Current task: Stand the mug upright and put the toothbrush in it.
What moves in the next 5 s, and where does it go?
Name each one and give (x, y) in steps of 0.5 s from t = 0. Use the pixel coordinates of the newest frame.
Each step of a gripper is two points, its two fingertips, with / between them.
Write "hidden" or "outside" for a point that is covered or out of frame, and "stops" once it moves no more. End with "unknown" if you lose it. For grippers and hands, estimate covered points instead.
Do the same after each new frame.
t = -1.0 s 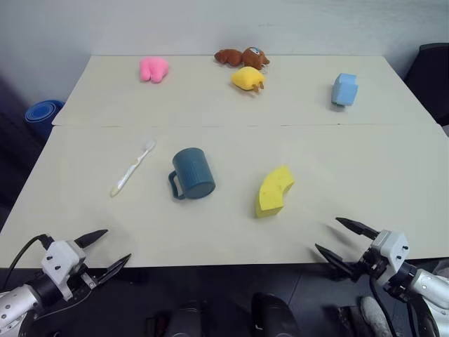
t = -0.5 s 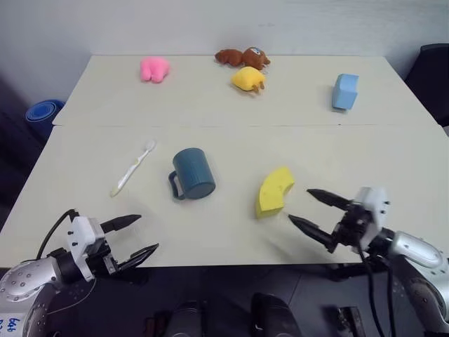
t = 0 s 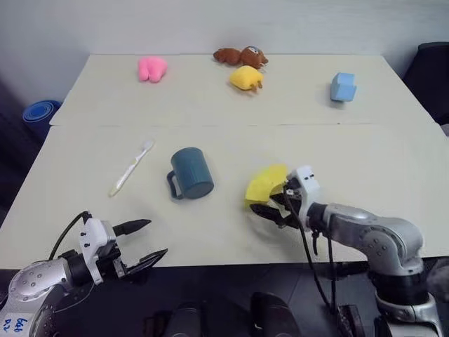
yellow curved block: (265, 185) (260, 178) (256, 173) (251, 173) (278, 162) (349, 151) (407, 164) (410, 167) (418, 175) (415, 173) (419, 178)
white and yellow toothbrush: (131, 168) (128, 169) (126, 170) (124, 170) (125, 170) (128, 169) (123, 171) (128, 168) (138, 165) (135, 166) (142, 165)
left gripper: (152, 221)/(168, 249) (152, 217)/(169, 245) (152, 213)/(170, 241) (170, 218)/(183, 250) (188, 217)/(199, 253) (182, 208)/(195, 241) (167, 199)/(182, 229) (95, 203)/(122, 219) (106, 187)/(132, 195) (178, 185)/(184, 187) (186, 173)/(189, 187)
right gripper: (269, 196)/(250, 206) (272, 184)/(261, 203) (272, 165)/(270, 199) (253, 159)/(261, 188) (280, 148)/(284, 171) (353, 137)/(348, 152) (396, 146)/(389, 150) (343, 163)/(330, 194) (317, 182)/(302, 220) (309, 176)/(293, 217) (305, 176)/(288, 214)

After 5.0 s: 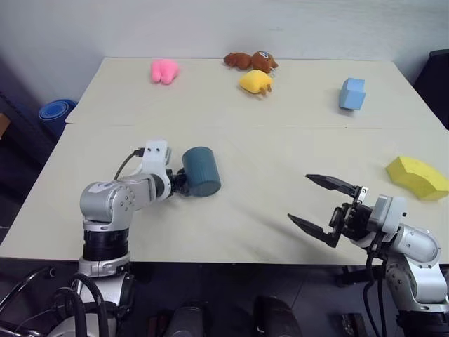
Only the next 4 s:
yellow curved block: (419, 178) (419, 178) (419, 178) (417, 176) (415, 175) (413, 175) (407, 171) (412, 173) (415, 175)
dark teal mug: (199, 172) (222, 164) (261, 165) (262, 176) (260, 176) (259, 177) (254, 176) (257, 176) (260, 176)
white and yellow toothbrush: (142, 165) (140, 165) (140, 165) (138, 166) (135, 166) (134, 168) (129, 169) (180, 146) (262, 109)
left gripper: (186, 173)/(189, 187) (208, 145)/(209, 152) (251, 139)/(251, 143) (227, 143)/(247, 163) (97, 168)/(128, 185) (87, 161)/(115, 172) (120, 171)/(129, 176) (177, 157)/(180, 161) (253, 130)/(258, 136)
right gripper: (305, 176)/(288, 214) (313, 180)/(293, 216) (320, 177)/(297, 212) (328, 180)/(304, 215) (319, 193)/(300, 230) (304, 193)/(289, 230) (303, 195)/(288, 232) (312, 193)/(294, 229) (324, 190)/(300, 224)

